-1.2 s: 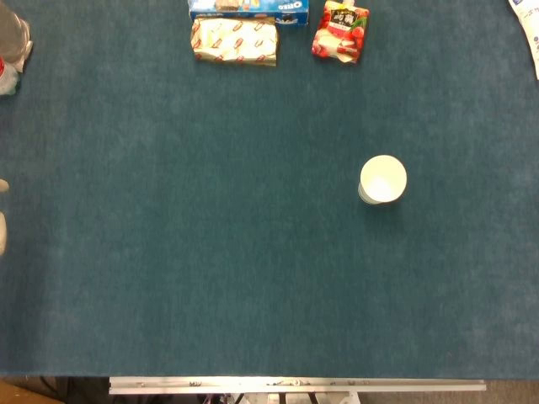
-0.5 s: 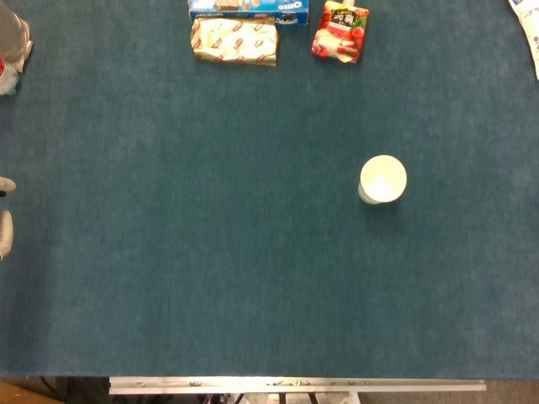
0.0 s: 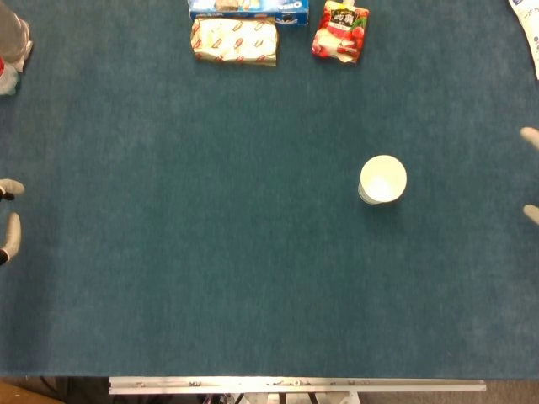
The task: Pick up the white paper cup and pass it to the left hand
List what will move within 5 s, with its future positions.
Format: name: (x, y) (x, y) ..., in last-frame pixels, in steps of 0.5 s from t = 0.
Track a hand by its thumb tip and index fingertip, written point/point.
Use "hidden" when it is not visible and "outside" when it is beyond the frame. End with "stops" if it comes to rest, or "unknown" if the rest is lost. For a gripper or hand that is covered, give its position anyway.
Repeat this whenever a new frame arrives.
white paper cup: (382, 179) (382, 179) (382, 179) (382, 179) (385, 184) (390, 190) (381, 180) (360, 171) (337, 173) (318, 187) (304, 194)
left robot hand: (13, 215)/(22, 189) (16, 219)/(24, 194) (16, 222)/(25, 198) (16, 226)/(25, 202) (20, 230)/(28, 206) (26, 231)/(35, 208) (84, 235)/(87, 200) (162, 240)/(155, 176) (232, 236)/(219, 148) (276, 228)/(263, 138) (295, 234)/(286, 143)
right robot hand: (526, 209)/(522, 131) (469, 198)/(439, 126) (418, 203)/(376, 136) (399, 205)/(360, 150) (396, 207)/(368, 164) (400, 209)/(379, 174) (392, 199)/(373, 164) (373, 191)/(353, 154) (350, 193)/(328, 156) (333, 206)/(309, 170) (320, 213)/(295, 178)

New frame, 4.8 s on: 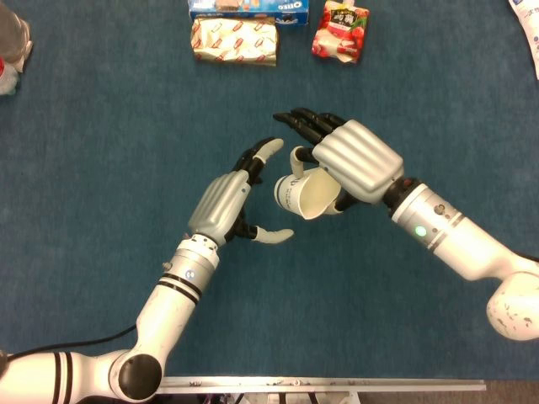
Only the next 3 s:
white paper cup: (308, 193) (299, 196) (299, 198) (300, 198) (300, 199) (299, 199) (295, 199)
left robot hand: (291, 232)/(281, 141) (298, 233)/(289, 147) (293, 227)/(286, 161) (294, 225)/(287, 173) (294, 224)/(286, 179) (294, 224)/(285, 184) (291, 224)/(281, 185)
right robot hand: (324, 211)/(299, 177) (316, 215)/(290, 180) (316, 217)/(290, 182) (318, 218)/(292, 183) (318, 219)/(292, 183) (318, 220)/(293, 185) (311, 221)/(260, 143)

